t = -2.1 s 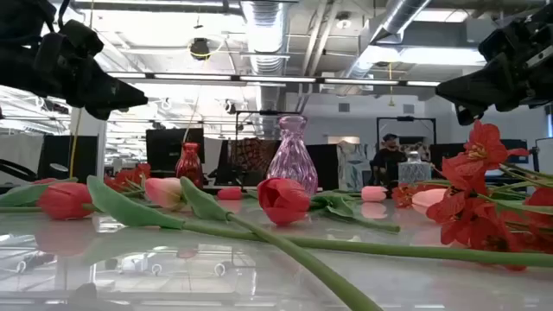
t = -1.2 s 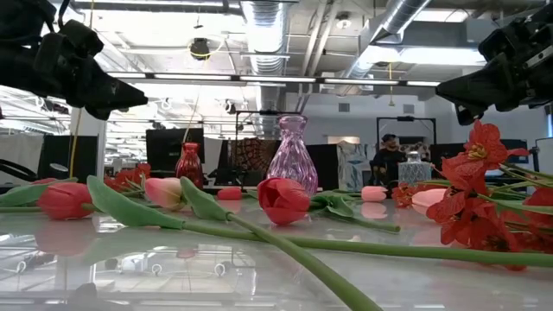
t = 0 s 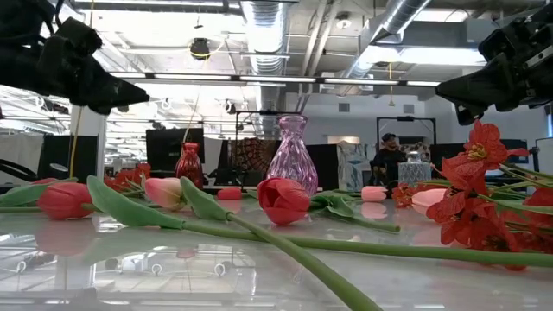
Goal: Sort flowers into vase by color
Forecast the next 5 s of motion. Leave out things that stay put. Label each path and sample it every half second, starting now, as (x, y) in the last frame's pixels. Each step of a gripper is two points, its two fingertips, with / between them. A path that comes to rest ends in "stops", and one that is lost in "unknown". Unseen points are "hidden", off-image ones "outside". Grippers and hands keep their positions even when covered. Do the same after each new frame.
robot's left gripper: (149, 94)/(147, 91) (150, 91)/(148, 84) (151, 78)/(150, 70) (166, 37)/(165, 32) (206, 39)/(206, 36) (219, 43)/(220, 41) (222, 49)/(224, 46) stops
robot's right gripper: (439, 93)/(436, 96) (439, 93)/(436, 96) (436, 53)/(433, 57) (424, 52)/(422, 56) (472, 92)/(475, 95) (511, 120)/(523, 122) (534, 168)/outside (540, 180)/outside outside outside (545, 196)/(547, 196)

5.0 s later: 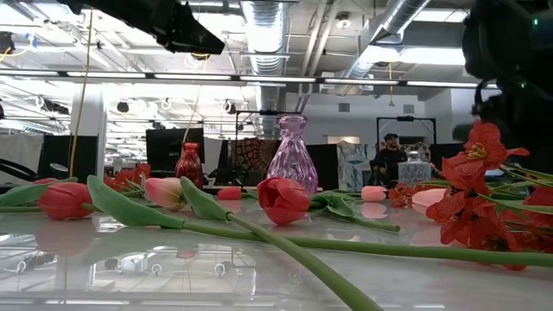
small pink-yellow tulip: hidden (435, 74) (425, 72) (414, 69) (402, 66) (404, 75) (403, 83) (403, 86) (404, 94) (401, 107) (394, 114)
robot's left gripper: (221, 52)/(223, 49) (221, 52)/(223, 49) (221, 52)/(223, 49) (221, 52)/(223, 49) (220, 54)/(222, 51) (219, 56)/(221, 53) (221, 60)/(223, 57) (225, 73)/(229, 74) stops
robot's right gripper: (543, 192)/(545, 192) (445, 90)/(446, 90) (424, 47)/(426, 47) (431, 70)/(432, 70) (393, 69)/(394, 69) (404, 83)/(405, 83) (399, 93)/(400, 93) (401, 90)/(402, 91) (402, 102)/(403, 102) (400, 108)/(404, 109) (398, 120)/(409, 120)

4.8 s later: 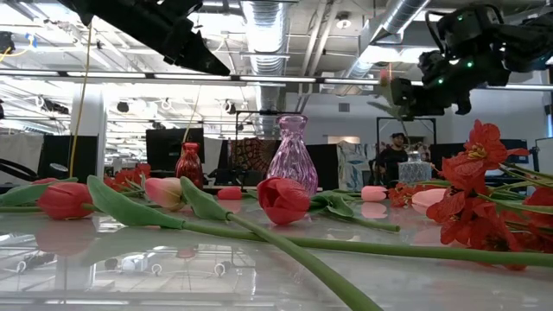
pink tulip: (320, 195) (320, 195) (320, 195) (320, 195) (320, 195) (320, 195) (320, 195) (320, 195) (320, 179) (324, 142) (327, 65)
robot's left gripper: (225, 73)/(228, 74) (225, 73)/(228, 74) (227, 72)/(230, 69) (236, 74)/(237, 69) (270, 129)/(272, 129) (263, 177)/(260, 180) (250, 190)/(246, 191) (237, 205)/(232, 206) (234, 198)/(234, 198) (254, 130)/(254, 130) (240, 90)/(240, 90)
robot's right gripper: (399, 114)/(407, 115) (400, 118)/(412, 119) (397, 99)/(406, 106) (383, 98)/(389, 106) (409, 95)/(409, 100) (421, 89)/(421, 92) (420, 91)/(420, 93) (418, 90)/(419, 92) (416, 86)/(417, 90) (402, 86)/(406, 91) (363, 51)/(369, 60)

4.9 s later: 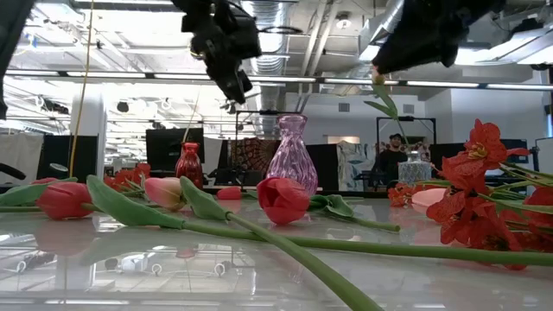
pink tulip: (333, 79) (302, 12) (280, 5) (282, 3) (283, 3) (284, 7) (332, 24) (380, 41) (428, 59) (420, 69) (410, 81)
robot's left gripper: (239, 98)/(239, 98) (249, 69)/(249, 69) (269, 30)/(269, 30) (276, 24)/(276, 24) (275, 29)/(275, 29) (275, 35)/(274, 33) (253, 62)/(253, 56) (254, 56)/(253, 46) (256, 53)/(254, 43) (261, 66)/(260, 57) (260, 67)/(259, 57)
robot's right gripper: (370, 62)/(376, 70) (331, 3)/(336, 23) outside/(301, 3) outside outside outside (356, 18)/(356, 18) (416, 69)/(417, 69) (419, 83)/(420, 83) (413, 92)/(414, 92) (407, 105)/(408, 105)

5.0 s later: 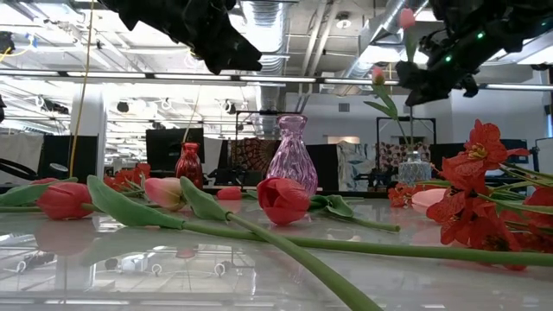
pink tulip: (410, 81) (406, 89) (421, 93) (433, 97) stops
pink tulip: (480, 203) (480, 203) (480, 203) (480, 203) (480, 203) (480, 203) (480, 203) (480, 202) (470, 163) (447, 68) (429, 36)
robot's left gripper: (260, 67)/(259, 57) (258, 71)/(257, 62) (258, 71)/(257, 61) (257, 72)/(257, 62) (237, 92)/(233, 78) (208, 95)/(192, 79) (227, 80)/(210, 69) (227, 83)/(211, 72) (229, 81)/(213, 70) (230, 80)/(215, 68) (240, 71)/(227, 60)
robot's right gripper: (407, 105)/(408, 105) (405, 115)/(408, 115) (406, 119)/(418, 119) (426, 118)/(442, 118) (435, 107)/(448, 118) (485, 59)/(469, 91) outside outside outside (500, 89)/(500, 89) (414, 36)/(414, 36)

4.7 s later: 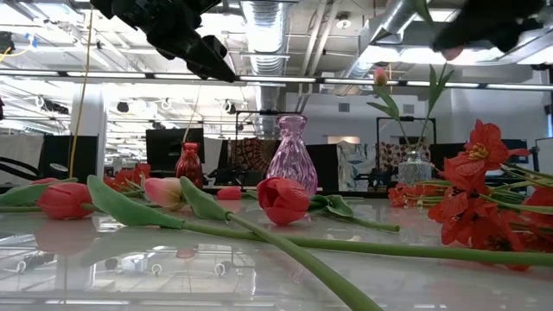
pink tulip: (437, 30) (423, 39) (409, 48) (395, 57) (391, 71) (387, 81) (386, 86) (384, 90) (389, 85) (395, 91) (388, 97)
robot's left gripper: (234, 77)/(220, 66) (242, 72)/(230, 63) (246, 67)/(234, 59) (246, 67)/(234, 59) (246, 67)/(234, 59) (246, 67)/(234, 59) stops
robot's right gripper: (431, 44)/(431, 45) (412, 51)/(413, 51) (419, 67)/(420, 66) (401, 75)/(403, 75) (397, 81)/(399, 81) (394, 92)/(395, 92) (393, 98)/(396, 97) (390, 103)/(396, 99) (392, 93)/(409, 85) (401, 108)/(418, 106) (412, 111)/(428, 110)

